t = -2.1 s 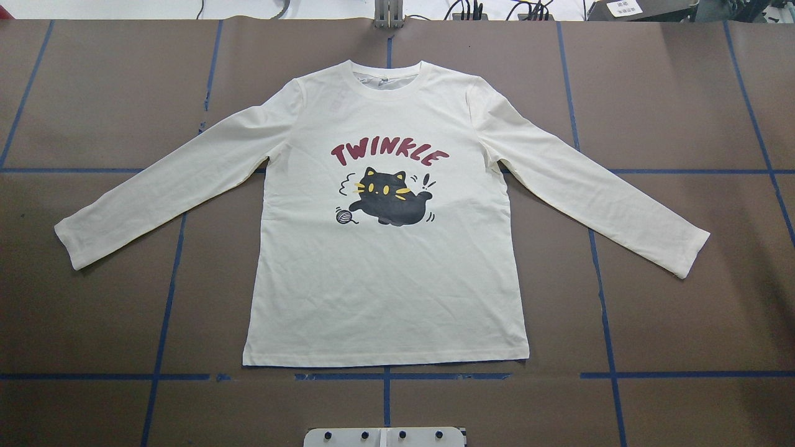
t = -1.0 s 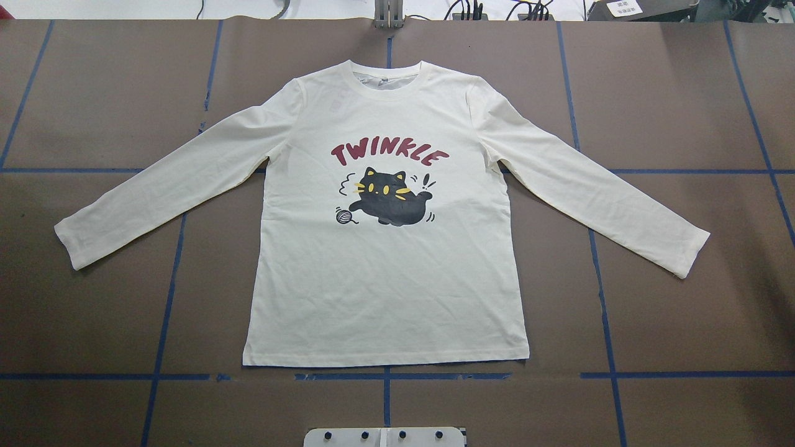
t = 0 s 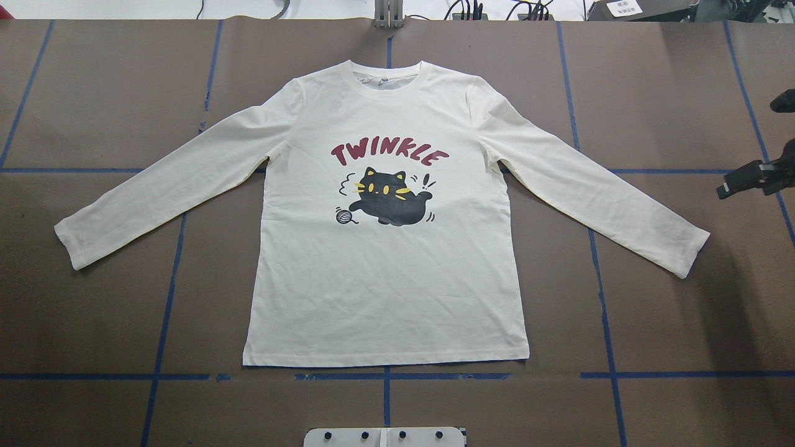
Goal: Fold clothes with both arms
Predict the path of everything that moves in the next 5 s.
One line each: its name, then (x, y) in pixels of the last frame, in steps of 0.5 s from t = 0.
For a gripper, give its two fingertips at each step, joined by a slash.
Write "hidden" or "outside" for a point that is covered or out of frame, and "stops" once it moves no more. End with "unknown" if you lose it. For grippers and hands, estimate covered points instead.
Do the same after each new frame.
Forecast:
white long-sleeve cat shirt: (385, 214) (385, 214) (385, 214) (385, 214) (385, 214) (385, 214) (377, 213) (363, 213) (356, 215) stops
robot's right gripper: (721, 195)/(763, 192) (697, 224)/(735, 223) (691, 235)/(727, 234) (698, 242)/(713, 241) (693, 230)/(694, 230) (684, 218)/(684, 218) (596, 166)/(596, 166) (425, 138)/(425, 138) (278, 160)/(278, 160) (254, 172)/(261, 173) (258, 135)/(299, 150)

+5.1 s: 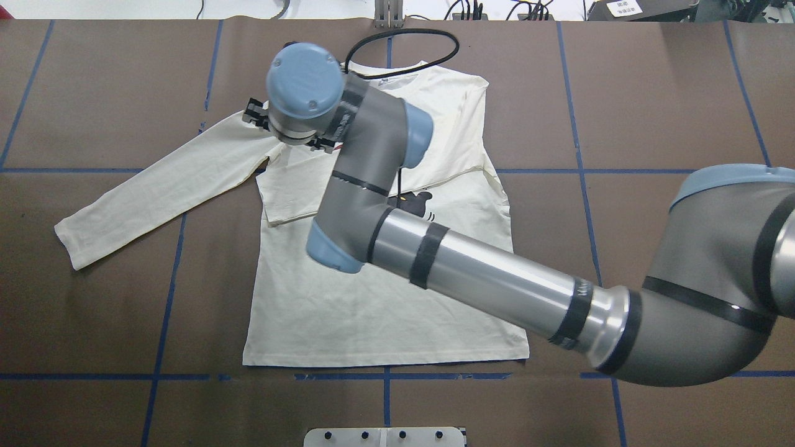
white long-sleeve cat shirt: (355, 216) (355, 216) (355, 216) (355, 216) (355, 216) (356, 216) (360, 216) (375, 216) (383, 219) stops
robot's left gripper: outside (17, 213)/(57, 210) (28, 215)/(67, 214) (45, 220)/(78, 221) (51, 227)/(75, 227) (68, 225)/(69, 225) (115, 183)/(116, 183) (264, 112)/(265, 112) (440, 141)/(441, 141) (486, 162)/(486, 162) (495, 161)/(502, 159)
robot's right gripper: (270, 129)/(314, 145) (393, 101)/(437, 123) (438, 98)/(482, 119) (444, 100)/(488, 120) (445, 100)/(489, 121) (449, 101)/(492, 122) (497, 96)/(540, 116) (589, 102)/(634, 117) (640, 112)/(688, 120) (655, 124)/(703, 131) (656, 125)/(704, 133)

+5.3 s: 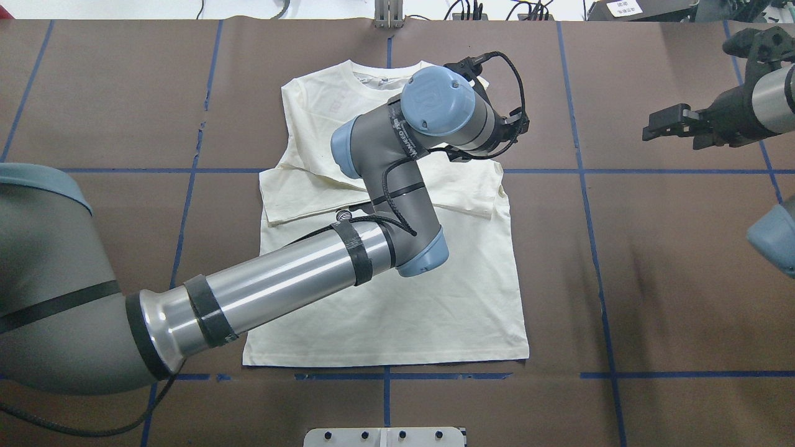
robot's left gripper: (485, 151)/(508, 140) (382, 157)/(407, 145) (311, 168)/(335, 160) (304, 171)/(329, 162) (304, 173)/(329, 164) (304, 173)/(330, 164) (278, 198)/(304, 186) (249, 288)/(276, 275) (232, 350)/(259, 335) (230, 368)/(254, 355) (242, 362)/(244, 361)
robot's right gripper: (642, 137)/(689, 145) (555, 202)/(599, 218) (500, 302)/(541, 321) (497, 343)/(533, 360) (508, 347)/(538, 361) (525, 354)/(527, 355) stops

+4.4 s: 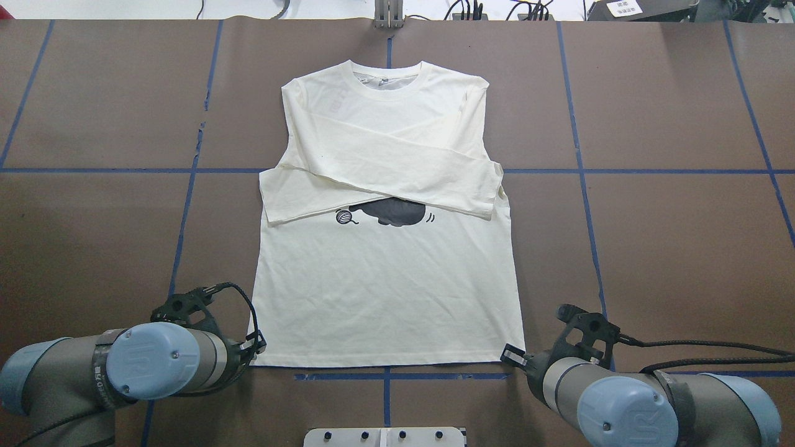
white long-sleeve cat shirt: (385, 221) (385, 221) (385, 221) (385, 221) (385, 221) (385, 221) (385, 221) (387, 230) (391, 248) (390, 212) (387, 182)
robot's left gripper: (229, 366)/(254, 353) (235, 366)/(252, 357) (242, 361)/(243, 361) (241, 363)/(247, 359) (233, 370)/(255, 357) (239, 369)/(252, 362) (249, 366)/(249, 366) (247, 367)/(248, 367) (242, 386)/(242, 386) (264, 264)/(264, 264) (254, 148)/(254, 148)
robot's right gripper: (522, 358)/(522, 358) (524, 357)/(524, 357) (528, 357)/(528, 357) (527, 355)/(527, 355) (526, 354)/(527, 354) (527, 354)/(528, 354) (529, 354)/(529, 354) (531, 352)/(531, 352) (551, 364)/(551, 364) (512, 275)/(512, 275) (509, 168)/(510, 168)

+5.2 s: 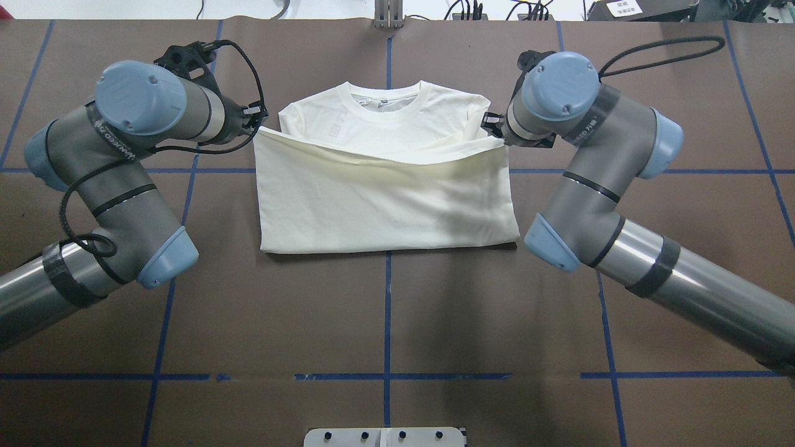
white long-sleeve cat shirt: (386, 173) (383, 166) (381, 163) (381, 162) (381, 161) (381, 161) (381, 161) (381, 161) (381, 161) (395, 179) (457, 253)
robot's left gripper: (252, 131)/(252, 131) (255, 111)/(255, 111) (249, 110)/(249, 110) (247, 110)/(249, 109) (239, 112)/(258, 104) stops
robot's right gripper: (508, 142)/(509, 142) (503, 115)/(503, 115) (498, 103)/(498, 103) (491, 107)/(492, 108) (497, 119)/(504, 121) (526, 173)/(544, 180) (509, 202)/(529, 212) (503, 206)/(521, 215) (506, 210)/(510, 212) (518, 223)/(519, 223) (550, 349)/(551, 350)

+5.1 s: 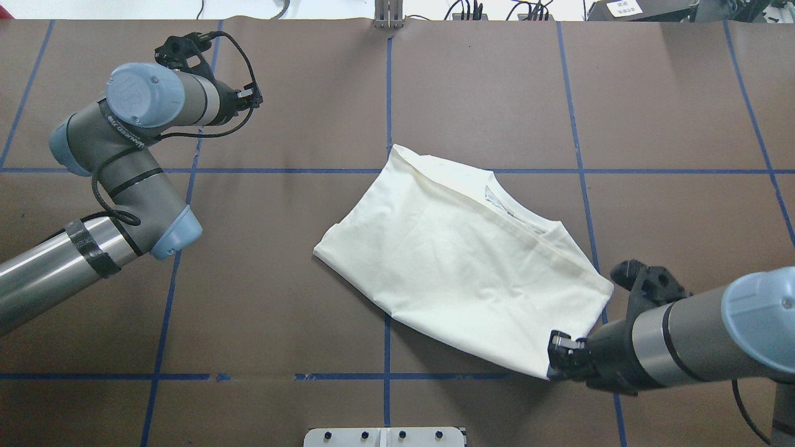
white long-sleeve cat shirt: (466, 263) (476, 294) (476, 294) (476, 294) (476, 294) (476, 294) (477, 294) (444, 261) (410, 227) (393, 211) (393, 213)
robot's left gripper: (237, 111)/(257, 103) (270, 125)/(290, 116) (320, 212)/(339, 199) (328, 267)/(347, 253) (326, 275)/(344, 261) (325, 272)/(341, 260) (331, 265)/(335, 261) (310, 205)/(311, 204) (318, 111)/(319, 110) (312, 97)/(328, 86) (298, 113)/(316, 101)
robot's right gripper: (550, 368)/(551, 368) (532, 398)/(563, 414) (532, 238)/(575, 273) (531, 176)/(573, 205) (528, 171)/(570, 199) (527, 170)/(569, 198) (527, 170)/(568, 198) (526, 171)/(568, 199) (512, 163)/(553, 191) (473, 171)/(515, 198) (440, 238)/(477, 259)

